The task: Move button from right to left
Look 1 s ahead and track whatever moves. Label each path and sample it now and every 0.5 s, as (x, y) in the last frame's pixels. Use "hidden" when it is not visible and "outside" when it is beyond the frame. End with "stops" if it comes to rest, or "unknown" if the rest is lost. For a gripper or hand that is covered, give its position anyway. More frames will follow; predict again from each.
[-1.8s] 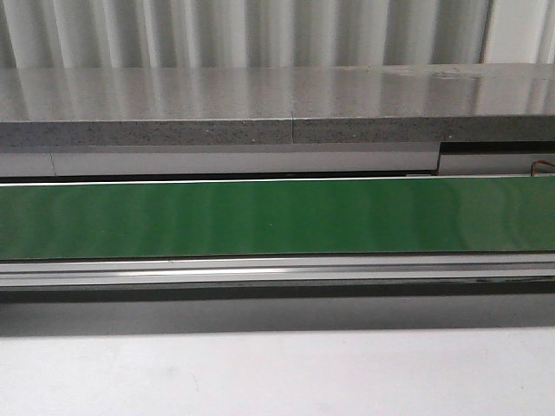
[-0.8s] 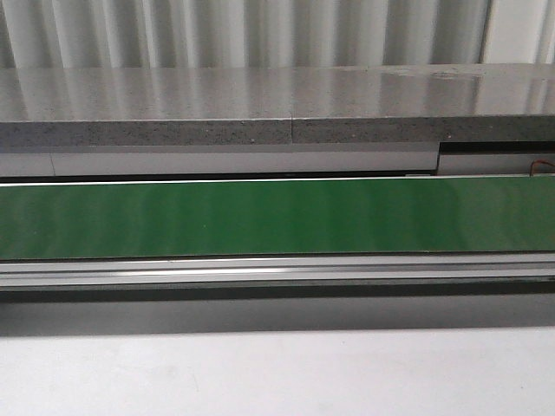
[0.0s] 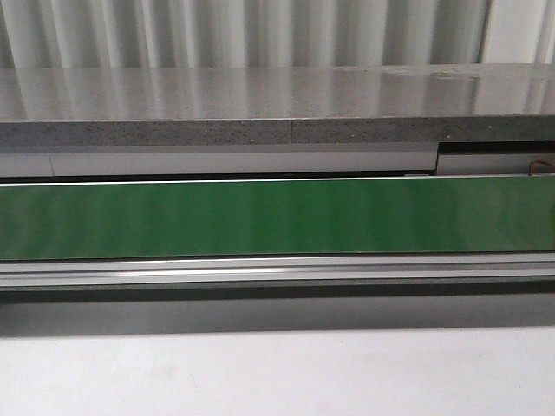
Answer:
yellow-capped push button: hidden (542, 179) (527, 190)

